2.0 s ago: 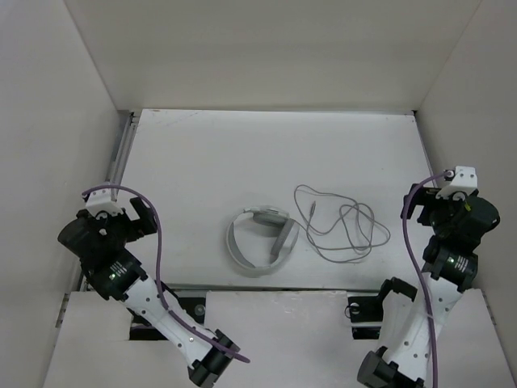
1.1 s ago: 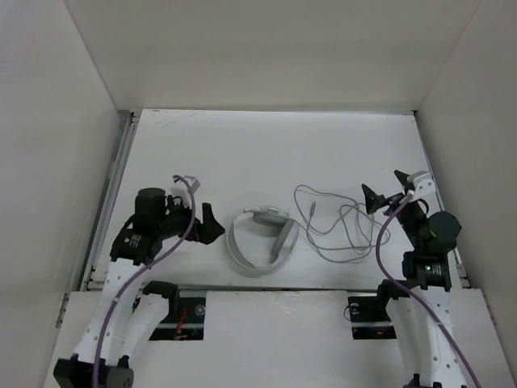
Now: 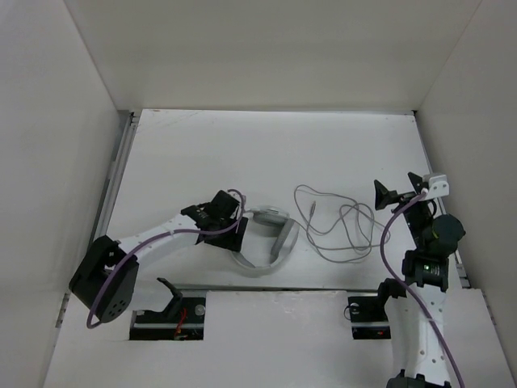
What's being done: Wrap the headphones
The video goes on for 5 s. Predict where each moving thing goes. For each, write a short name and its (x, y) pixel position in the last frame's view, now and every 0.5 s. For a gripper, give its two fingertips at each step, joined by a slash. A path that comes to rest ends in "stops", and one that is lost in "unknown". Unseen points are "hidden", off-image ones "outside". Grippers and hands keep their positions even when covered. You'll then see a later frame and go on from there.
white over-ear headphones: (263, 239) (256, 231) (247, 209) (243, 157) (246, 133) (242, 117) (231, 100) (227, 91) (223, 81) (221, 78) (219, 94)
grey headphone cable: (341, 226) (339, 224) (336, 221) (335, 212) (336, 210) (334, 207) (326, 203) (325, 201) (323, 198) (322, 197) (327, 199)
robot's left gripper: (222, 243)/(238, 248) (226, 239)/(230, 239) (211, 215)/(216, 215) (205, 155)/(209, 155) (209, 130)/(214, 130) (203, 111)/(208, 110) (198, 109)/(202, 107) (200, 108)/(204, 106) (198, 98)/(201, 96) (197, 95)/(200, 92) (190, 110)/(194, 109)
robot's right gripper: (376, 179)/(407, 172) (382, 176)/(414, 171) (374, 175)/(403, 168) (324, 176)/(344, 161) (290, 174)/(302, 153) (262, 166)/(271, 153) (264, 148)/(272, 140) (264, 142)/(268, 137) (252, 162)/(255, 157) (243, 167)/(243, 167) (260, 151)/(260, 151)

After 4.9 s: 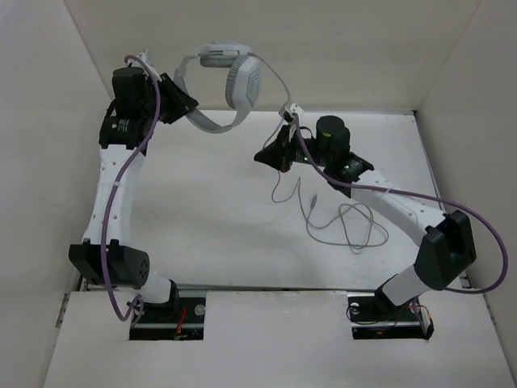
white over-ear headphones: (220, 86) (218, 122) (237, 143) (254, 153) (265, 164) (267, 170) (270, 178) (271, 178) (272, 175) (275, 178) (277, 175)
grey headphone cable: (325, 197) (333, 203) (337, 200) (330, 202) (332, 204) (336, 207) stops
robot's left gripper: (193, 104)/(197, 102) (173, 126)/(178, 125) (195, 134)/(200, 135) (217, 139)/(221, 141) (231, 142)/(236, 145) (235, 147)/(239, 149) (240, 153)/(244, 156) (240, 153)/(244, 156) (240, 152)/(244, 155) (244, 158)/(248, 160) (244, 156)/(248, 159)
robot's right gripper: (254, 157)/(254, 157) (322, 123)/(322, 123) (324, 75)/(324, 75) (256, 111)/(256, 111) (268, 102)/(268, 102) (277, 96)/(277, 96) (279, 102)/(279, 102) (274, 103)/(274, 103) (268, 104)/(268, 104) (273, 101)/(273, 101) (276, 106)/(276, 106)

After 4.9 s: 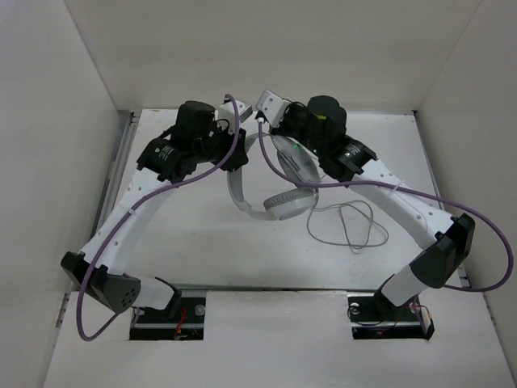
white over-ear headphones: (276, 177) (282, 167) (283, 155) (278, 132) (263, 99) (251, 76) (244, 72) (248, 112) (262, 140) (268, 158) (270, 169)
grey headphone cable: (337, 208) (336, 205) (334, 201) (331, 194) (319, 192) (310, 188) (305, 185) (310, 193) (315, 196) (317, 198) (315, 194)
robot's left gripper: (244, 157)/(248, 160) (251, 143)/(255, 146) (253, 134)/(257, 137) (245, 109)/(249, 111) (222, 83)/(227, 84) (200, 69)/(206, 68) (194, 68)/(199, 67) (199, 108)/(204, 108) (223, 123)/(227, 124) (236, 133)/(240, 135) (241, 142)/(244, 145)
robot's right gripper: (276, 104)/(276, 104) (273, 112)/(273, 112) (268, 132)/(268, 131) (269, 156)/(269, 153) (259, 179)/(258, 176) (254, 186)/(253, 183) (247, 193)/(246, 191) (252, 165)/(252, 164) (276, 132)/(276, 132) (276, 112)/(277, 110) (292, 98)/(293, 96)

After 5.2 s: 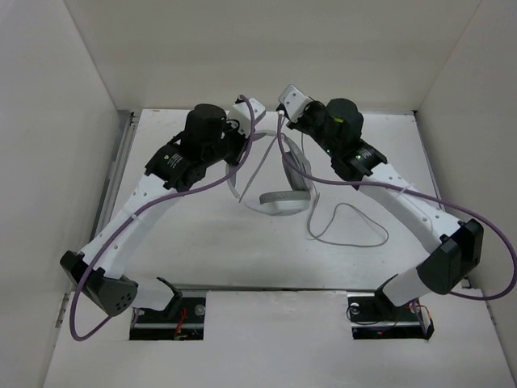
white over-ear headphones: (271, 174) (276, 164) (281, 137) (268, 92) (255, 62) (239, 59) (241, 84) (255, 116) (259, 131) (263, 148) (269, 164)
grey headphone cable: (313, 192) (312, 186) (308, 179) (295, 168) (281, 160) (273, 158) (283, 169) (292, 177) (293, 176) (293, 171) (289, 160)
robot's left gripper: (245, 141)/(248, 144) (253, 127)/(256, 131) (250, 102)/(254, 105) (222, 67)/(226, 68) (203, 56)/(208, 56) (182, 49)/(187, 49) (190, 70)/(195, 71) (214, 97)/(218, 98) (223, 109)/(227, 111) (225, 120)/(229, 122) (243, 133)/(246, 136)
robot's right gripper: (295, 101)/(297, 99) (299, 110)/(300, 109) (271, 158)/(271, 156) (250, 179)/(249, 177) (239, 194)/(238, 193) (229, 205)/(229, 205) (237, 172)/(237, 172) (264, 126)/(264, 126) (270, 98)/(270, 97) (303, 75)/(304, 74) (312, 72)/(313, 71)

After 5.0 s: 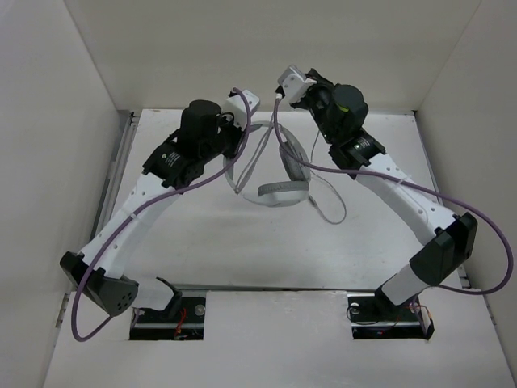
white over-ear headphones: (269, 164) (269, 162) (270, 160) (275, 152) (287, 126) (281, 94) (257, 56) (243, 47) (231, 72) (243, 101) (261, 126)
grey headphone cable: (289, 161) (286, 155) (284, 150) (285, 147) (283, 139) (269, 125) (246, 112) (232, 103) (234, 115) (248, 125) (264, 132)
robot's left gripper: (241, 133)/(245, 136) (244, 125)/(248, 128) (242, 126)/(246, 129) (248, 119)/(252, 122) (257, 94)/(261, 97) (243, 57)/(247, 59) (199, 33)/(204, 33) (182, 35)/(187, 34) (170, 56)/(175, 56) (204, 89)/(208, 91) (224, 97)/(229, 99)
robot's right gripper: (311, 70)/(312, 69) (319, 77)/(320, 77) (326, 72)/(327, 71) (327, 78)/(328, 78) (284, 104)/(285, 103) (249, 154)/(250, 153) (225, 194)/(224, 194) (216, 203)/(216, 203) (229, 168)/(229, 168) (263, 116)/(263, 116) (298, 77)/(298, 76)

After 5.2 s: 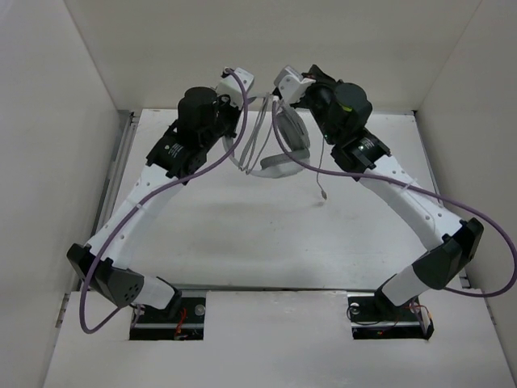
white over-ear headphones: (269, 137) (279, 146) (286, 146) (276, 119) (256, 75) (239, 51) (231, 61) (239, 90) (249, 110) (254, 124) (257, 133)
grey headphone cable: (271, 135) (278, 136) (279, 133) (264, 115) (239, 91) (222, 76) (217, 82) (226, 101) (237, 114) (243, 125) (245, 132)
robot's left gripper: (235, 107)/(239, 109) (251, 113)/(255, 116) (261, 102)/(265, 105) (247, 76)/(252, 78) (215, 48)/(219, 48) (188, 41)/(192, 40) (174, 56)/(179, 56) (190, 79)/(194, 80) (209, 98)/(213, 99) (212, 102)/(216, 104) (222, 116)/(226, 118)
robot's right gripper: (312, 66)/(313, 65) (323, 67)/(323, 66) (312, 83)/(312, 83) (284, 120)/(285, 120) (256, 149)/(256, 148) (216, 190)/(216, 190) (218, 177)/(218, 177) (241, 134)/(241, 134) (265, 115)/(265, 115) (268, 99)/(268, 99) (291, 81)/(292, 78)

